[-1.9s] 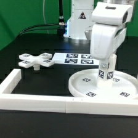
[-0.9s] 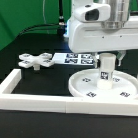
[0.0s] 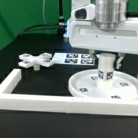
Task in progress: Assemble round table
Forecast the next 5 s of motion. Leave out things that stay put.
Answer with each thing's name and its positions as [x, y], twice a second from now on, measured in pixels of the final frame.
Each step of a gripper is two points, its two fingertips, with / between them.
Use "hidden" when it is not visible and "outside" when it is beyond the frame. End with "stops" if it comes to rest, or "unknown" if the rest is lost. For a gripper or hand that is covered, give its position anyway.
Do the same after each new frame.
gripper: [99, 65]/[114, 67] [96, 63]/[120, 66] [92, 56]/[116, 55] [80, 52]/[103, 50] [60, 52]/[83, 49] [47, 52]/[69, 51] [39, 52]/[60, 50] [25, 54]/[45, 54] [24, 57]/[45, 56] [25, 58]/[45, 57] [26, 60]/[46, 59]

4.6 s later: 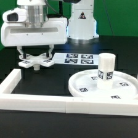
white cross-shaped table base: [37, 61] [37, 60] [37, 60] [38, 60] [56, 54] [73, 48] [87, 41] [97, 40] [107, 40] [109, 43] [109, 47]
gripper: [25, 59]/[45, 57] [26, 60]/[46, 59] [27, 62]/[46, 61] [30, 62]/[43, 61] [35, 60]/[49, 59] [68, 48]/[83, 47] [75, 43]/[92, 42] [93, 39]/[110, 38] [98, 40]/[116, 39] [99, 44]/[117, 43] [99, 49]/[117, 48]

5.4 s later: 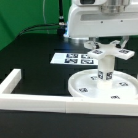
gripper: [99, 52]/[116, 52] [99, 53]/[116, 52] [99, 53]/[116, 52] [100, 52]/[117, 53] [101, 51]/[116, 54] [104, 51]/[112, 56] [108, 51]/[111, 56] [110, 39]/[117, 45] [107, 42]/[120, 48] [105, 43]/[127, 46] [103, 45]/[130, 44]

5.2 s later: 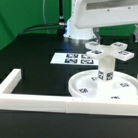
white cross-shaped table base: [108, 52] [108, 52] [108, 52] [108, 52] [108, 52] [108, 52] [108, 52] [106, 51] [106, 51] [106, 51] [107, 52]
gripper: [104, 44]/[131, 42] [103, 46]/[127, 41] [108, 47]/[122, 40] [111, 48]/[115, 40] [113, 50]/[107, 42] [110, 54]/[105, 45] [108, 57]/[105, 48] [106, 56]/[105, 49] [100, 55]/[110, 50] [98, 54]/[113, 52] [97, 53]/[115, 53]

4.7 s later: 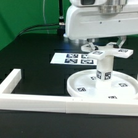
gripper: [97, 54]/[114, 52] [99, 53]/[116, 54] [101, 52]/[115, 55] [103, 52]/[113, 56] [105, 51]/[112, 57] [108, 38]/[119, 43] [106, 41]/[123, 45] [104, 41]/[129, 42] [103, 42]/[129, 40] [103, 43]/[127, 38] [108, 44]/[124, 38]

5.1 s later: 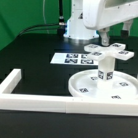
gripper: [108, 44]/[122, 38] [113, 46]/[116, 39] [114, 48]/[109, 41] [112, 50]/[105, 43] [111, 56]/[104, 47] [109, 58]/[103, 49] [107, 57]/[104, 51] [102, 56]/[110, 51] [100, 56]/[113, 53] [99, 55]/[117, 54] [100, 54]/[117, 55]

